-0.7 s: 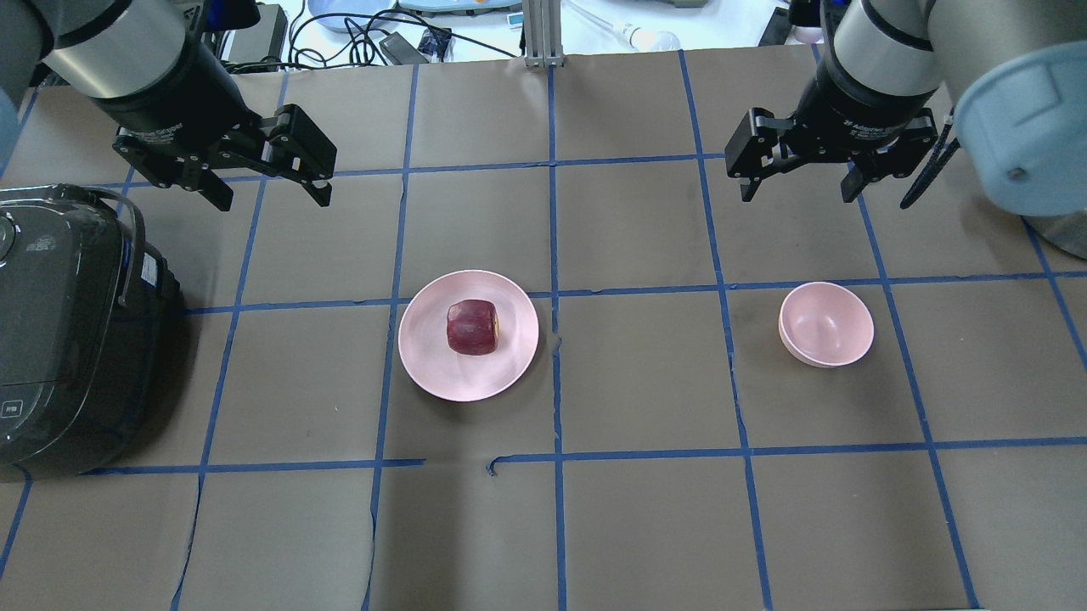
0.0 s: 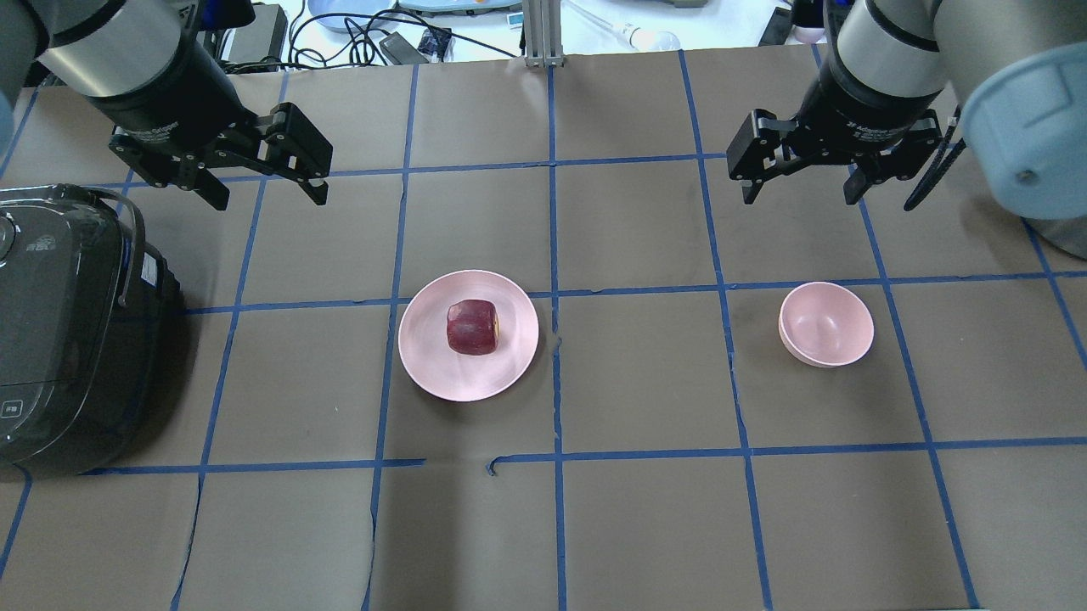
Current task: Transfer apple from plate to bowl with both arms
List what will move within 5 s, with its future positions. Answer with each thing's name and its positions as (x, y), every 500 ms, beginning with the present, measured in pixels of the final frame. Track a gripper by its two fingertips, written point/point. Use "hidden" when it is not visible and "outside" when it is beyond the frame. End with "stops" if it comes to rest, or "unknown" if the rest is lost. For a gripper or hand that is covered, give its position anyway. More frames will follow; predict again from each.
red apple: (472, 326) (472, 326) (472, 326) (472, 326) (472, 326) (472, 326) (472, 308) (471, 275) (467, 223) (469, 216) (476, 217)
small pink bowl: (825, 324) (825, 324) (825, 324) (825, 324) (825, 324) (825, 324) (825, 324) (825, 324) (825, 324) (816, 313) (761, 300)
robot's left gripper: (231, 204)/(322, 197) (231, 203)/(322, 196) (257, 214)/(344, 204) (359, 250)/(435, 235) (420, 285)/(486, 274) (438, 318)/(499, 310) (452, 323)/(497, 317) (451, 273)/(497, 262) (443, 227)/(494, 212) stops
robot's right gripper: (749, 196)/(842, 197) (756, 198)/(850, 197) (768, 198)/(864, 195) (766, 198)/(862, 195) (780, 190)/(875, 190) (895, 182)/(988, 186) (903, 212)/(981, 217) (854, 301)/(922, 306) (836, 320)/(898, 326) (843, 328)/(864, 330) (821, 295)/(824, 295)

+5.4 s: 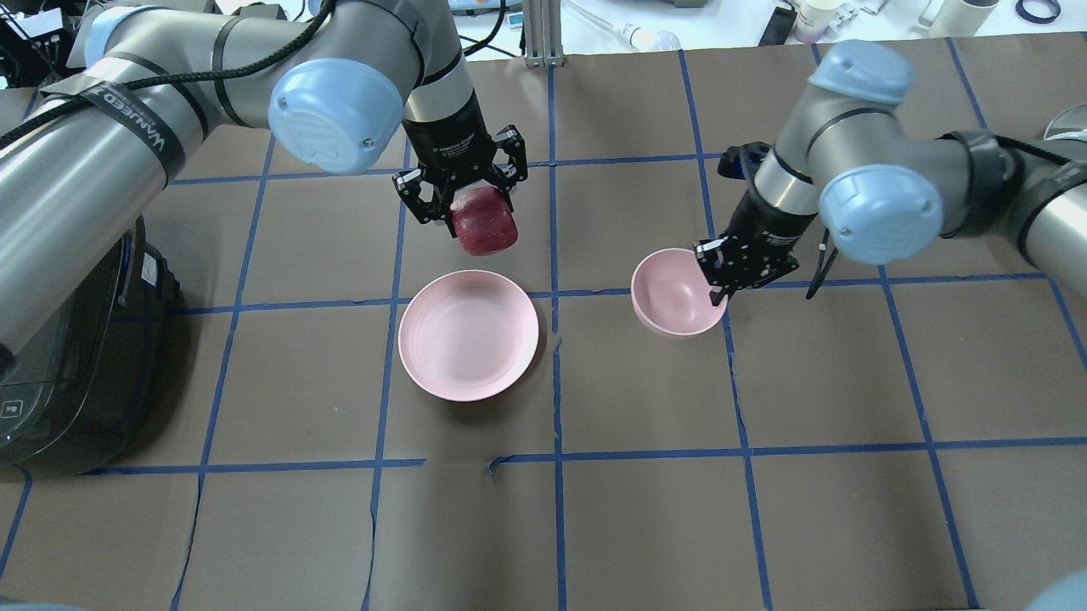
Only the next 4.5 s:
red apple: (484, 221) (528, 230) (582, 267) (614, 307) (625, 329) (622, 339) stops
small pink bowl: (679, 292) (627, 336) (625, 345) stops
robot's left gripper: (456, 231)/(505, 209) (501, 244)/(544, 213) (560, 286)/(596, 249) (594, 328)/(627, 291) (610, 351)/(642, 317) (599, 347)/(638, 307) (573, 271)/(626, 227) (489, 224)/(565, 184) (342, 202)/(430, 183) (267, 150)/(355, 148)
robot's right gripper: (722, 299)/(724, 299) (663, 340)/(666, 340) (666, 323)/(703, 324) (776, 254)/(848, 257) (812, 217)/(890, 222) (821, 213)/(903, 218) (802, 230)/(884, 239) (777, 238)/(864, 239) (787, 232)/(878, 228) (779, 209)/(871, 204)

